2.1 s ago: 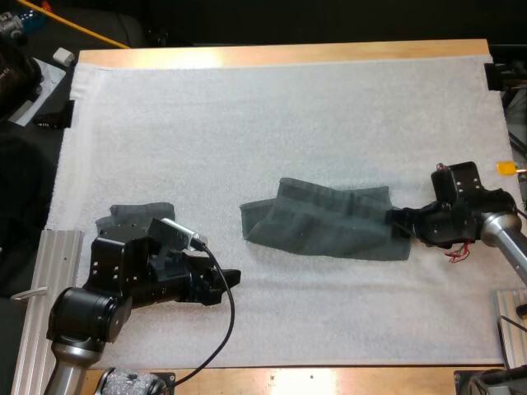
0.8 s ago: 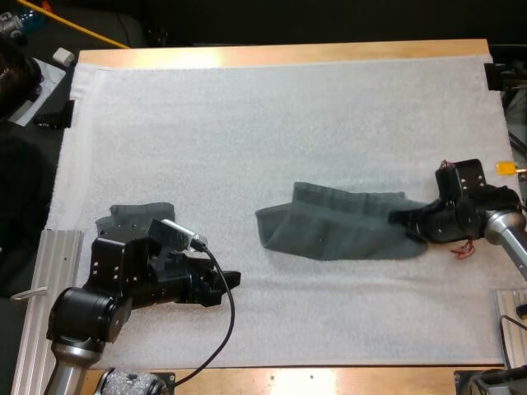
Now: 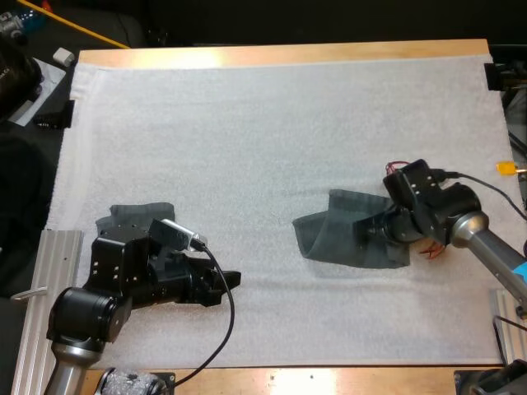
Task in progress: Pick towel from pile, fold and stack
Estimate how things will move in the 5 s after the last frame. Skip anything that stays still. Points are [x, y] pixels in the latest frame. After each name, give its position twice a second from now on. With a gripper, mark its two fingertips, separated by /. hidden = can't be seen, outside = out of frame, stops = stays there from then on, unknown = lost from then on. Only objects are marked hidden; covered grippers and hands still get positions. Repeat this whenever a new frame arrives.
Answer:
dark gray towel: [357, 231] [349, 232] [343, 233] stops
left gripper: [240, 277]/[221, 284] [240, 278]/[221, 284] [240, 278]/[221, 285] [240, 278]/[221, 285] [240, 278]/[221, 285] [240, 277]/[221, 284] [242, 272]/[223, 279] [263, 260]/[244, 267] [298, 248]/[277, 253] [315, 237]/[291, 241] [319, 240]/[298, 243]
right gripper: [354, 228]/[357, 234] [328, 227]/[332, 232] [306, 226]/[311, 235] [292, 234]/[295, 249] [289, 240]/[295, 256] [326, 253]/[332, 267] [368, 270]/[370, 283] [381, 276]/[383, 292] stops

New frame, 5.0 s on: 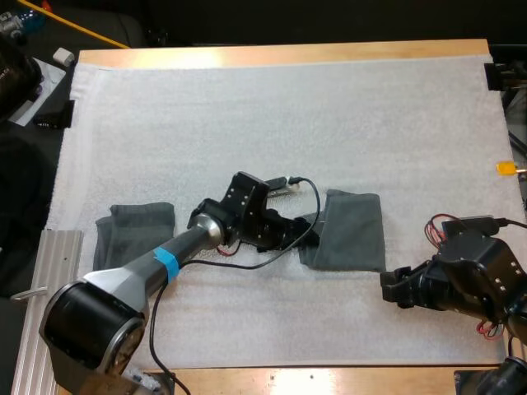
dark gray towel: [343, 233] [346, 233] [326, 227] [258, 214] [189, 212] [147, 221] [145, 224] stops
left gripper: [319, 240]/[298, 243] [329, 246]/[319, 247] [322, 240]/[317, 241] [269, 223]/[264, 225] [205, 220]/[200, 222] [166, 220]/[162, 222] [155, 222]/[137, 228] [161, 225]/[143, 234] [172, 228]/[158, 240] [176, 212]/[163, 225] [178, 195]/[166, 208]
right gripper: [380, 278]/[384, 294] [380, 278]/[384, 294] [380, 278]/[384, 294] [380, 277]/[383, 293] [379, 276]/[383, 293] [379, 276]/[382, 293] [378, 277]/[382, 293] [375, 276]/[380, 292] [371, 275]/[378, 291] [366, 272]/[376, 289] [360, 263]/[373, 282]

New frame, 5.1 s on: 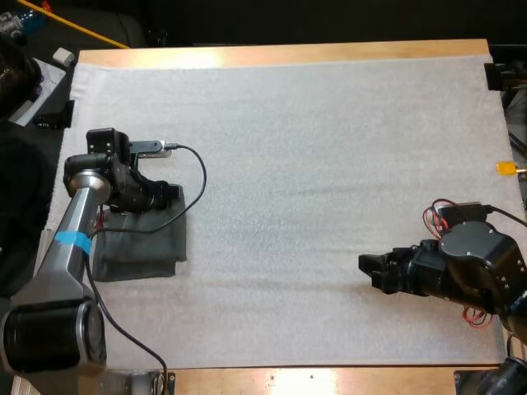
left gripper: [179, 193]/[167, 206] [180, 192]/[169, 206] [172, 177]/[157, 190] [176, 185]/[160, 197] [184, 200]/[167, 209] [183, 216]/[164, 223] [162, 237]/[139, 239] [141, 272]/[100, 269] [132, 318]/[81, 312] [132, 340]/[81, 332] [130, 322]/[79, 316]
right gripper: [359, 262]/[372, 281] [358, 261]/[372, 280] [358, 261]/[372, 280] [359, 246]/[368, 267] [398, 213]/[400, 231] [458, 194]/[451, 210] [495, 210]/[483, 234] [508, 249]/[511, 264] [512, 289]/[525, 292] [507, 300]/[525, 301] [511, 282]/[525, 284]

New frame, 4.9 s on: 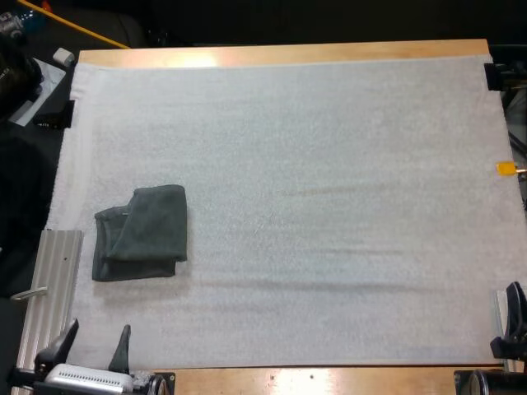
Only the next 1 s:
left gripper: [128, 325]/[77, 319] [139, 308]/[90, 304] [150, 291]/[103, 288]
right gripper: [514, 283]/[525, 285] [497, 279]/[522, 281] [481, 275]/[517, 277]

